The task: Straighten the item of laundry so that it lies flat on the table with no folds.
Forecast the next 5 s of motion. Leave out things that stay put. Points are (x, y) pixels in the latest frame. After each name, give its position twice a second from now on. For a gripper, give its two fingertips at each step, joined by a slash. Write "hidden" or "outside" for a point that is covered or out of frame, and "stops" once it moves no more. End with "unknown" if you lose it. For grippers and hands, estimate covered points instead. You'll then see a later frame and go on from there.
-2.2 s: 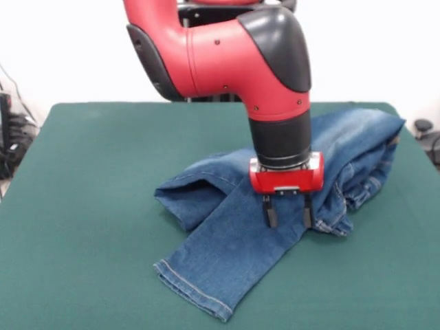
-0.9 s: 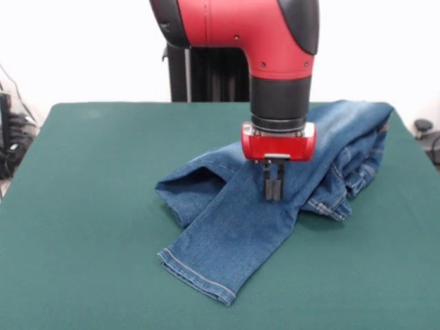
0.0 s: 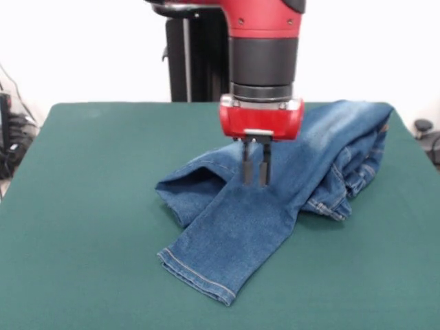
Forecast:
gripper: (262, 184)/(260, 184) (219, 185)/(189, 179) (160, 221)/(129, 213) (190, 245)/(158, 237) (194, 216)/(162, 208) (167, 211)/(134, 203) (172, 244)/(139, 235) (187, 268)/(158, 260) (197, 289)/(170, 282) (185, 295)/(174, 292) (177, 297)/(177, 297)

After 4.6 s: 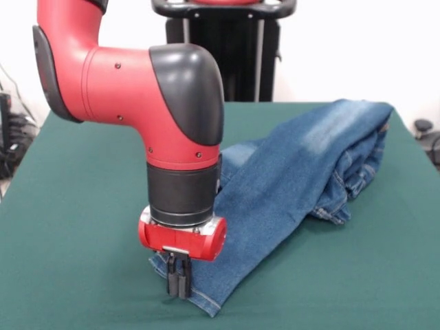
gripper: (183, 296)/(174, 294) (177, 297)/(177, 297) (177, 296)/(177, 296) (198, 295)/(169, 288) (195, 292)/(165, 284) (199, 280)/(169, 273) (211, 255)/(183, 249) (223, 253)/(195, 247) (225, 271)/(198, 265) (208, 275)/(208, 275) (208, 278)/(208, 278)

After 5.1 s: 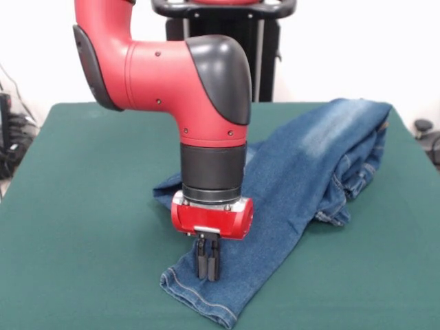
blue jeans: (271, 197) (271, 200) (273, 210) (274, 215) (275, 217) (276, 218) (275, 218) (278, 220) (287, 224) (293, 228) (301, 232)
gripper: (208, 278)/(208, 278) (207, 284)/(207, 284) (203, 320)/(203, 320) outside outside outside (205, 319)/(205, 319) outside outside outside outside

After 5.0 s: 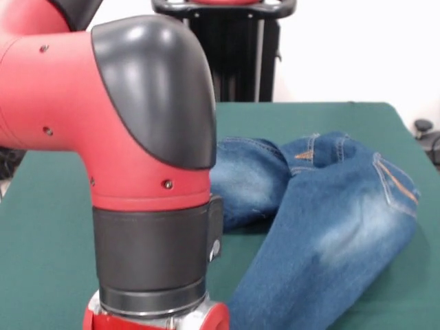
gripper: outside outside outside outside outside (228, 232)/(172, 224) (257, 183)/(207, 178) (267, 182)/(224, 176) (273, 180)/(230, 174) (265, 180)/(224, 173) (263, 186)/(223, 179)

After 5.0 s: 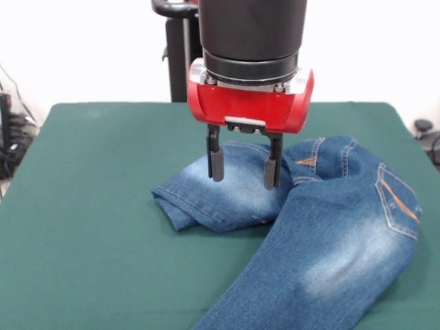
gripper: (263, 186)/(223, 179) (271, 183)/(234, 177) (276, 173)/(240, 168) (275, 180)/(240, 175) (274, 180)/(239, 175) (267, 177)/(232, 172) (268, 156)/(234, 151) (271, 137)/(238, 132) (258, 165)/(225, 160) (243, 203)/(212, 198) (238, 212)/(211, 207)

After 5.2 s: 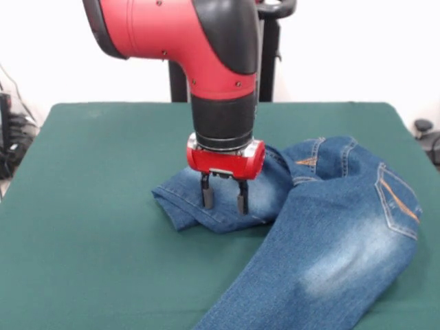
gripper: (239, 212)/(214, 207) (235, 212)/(223, 209) (231, 210)/(231, 210) (242, 212)/(228, 209) (249, 213)/(225, 209) (250, 220)/(227, 216) (235, 220)/(229, 218) (231, 219)/(231, 219) (239, 221)/(232, 220) (258, 226)/(234, 224) (258, 227)/(233, 225)

